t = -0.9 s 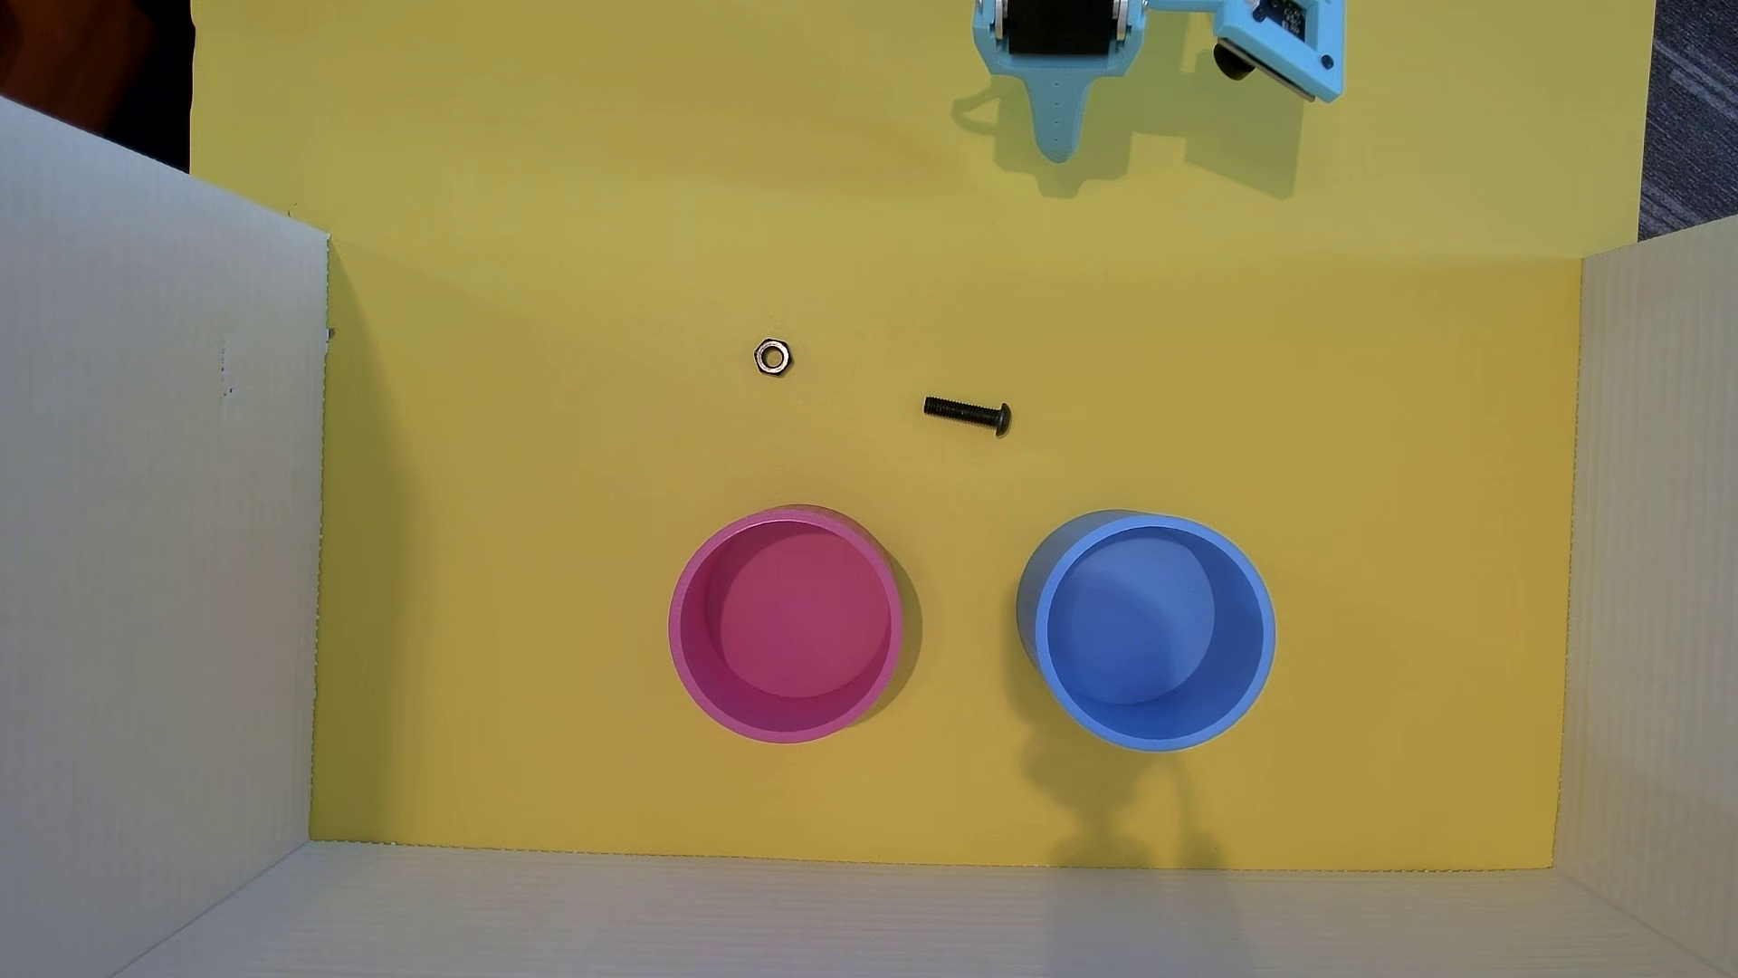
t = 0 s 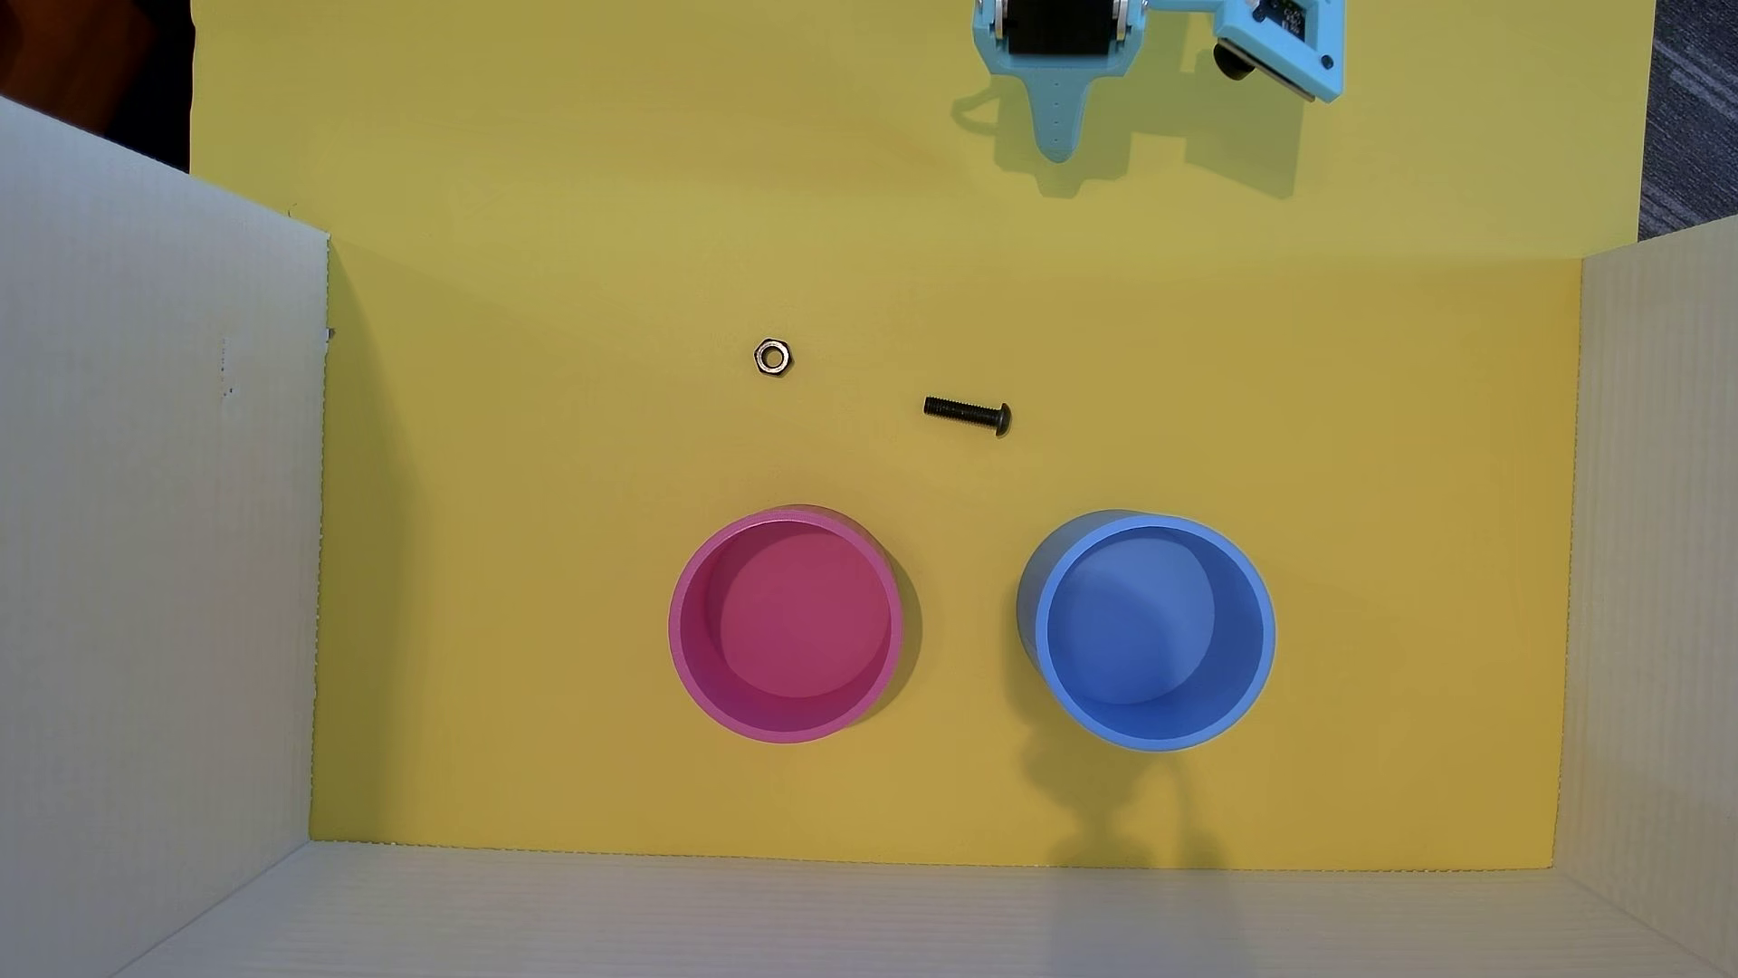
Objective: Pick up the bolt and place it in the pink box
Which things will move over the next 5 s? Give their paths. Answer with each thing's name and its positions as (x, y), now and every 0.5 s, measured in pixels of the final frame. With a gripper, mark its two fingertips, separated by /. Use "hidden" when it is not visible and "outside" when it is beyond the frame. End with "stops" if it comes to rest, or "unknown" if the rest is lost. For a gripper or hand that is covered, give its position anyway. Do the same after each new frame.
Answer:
black bolt: (967, 413) (967, 413) (967, 413) (967, 413) (967, 413) hidden hidden hidden hidden hidden (864, 473)
gripper: (1046, 122)/(1046, 122) (1046, 122)/(1046, 122) (1046, 122)/(1046, 122) (1044, 135)/(1044, 135) (1026, 166)/(1026, 167) (1007, 281)/(1007, 282) (974, 333)/(972, 356) (969, 376)/(966, 420) (966, 356)/(962, 400) (964, 357)/(961, 380) (956, 396)/(955, 403)

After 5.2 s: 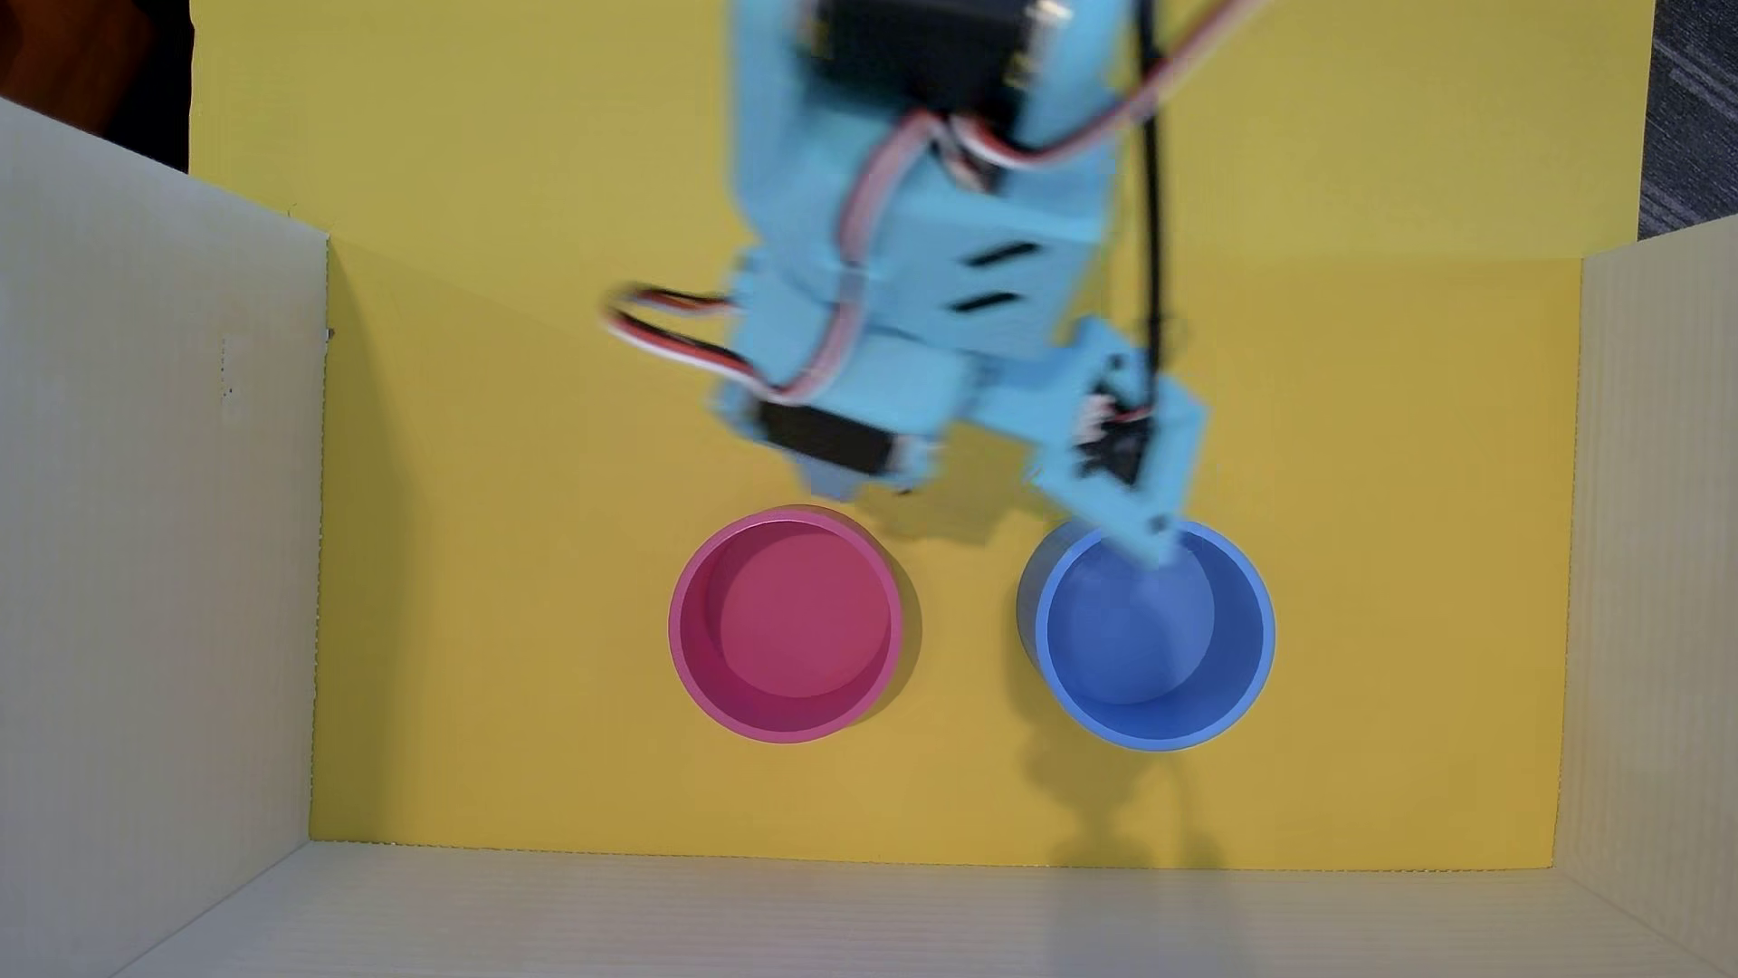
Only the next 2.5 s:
black bolt: (864, 473) hidden hidden (805, 579) (833, 566) (847, 560)
gripper: (872, 439)/(870, 447) (778, 568)/(776, 575) (787, 536)/(769, 604) (947, 285)/(947, 287) (962, 208)/(962, 208) (1045, 164)/(1045, 166)

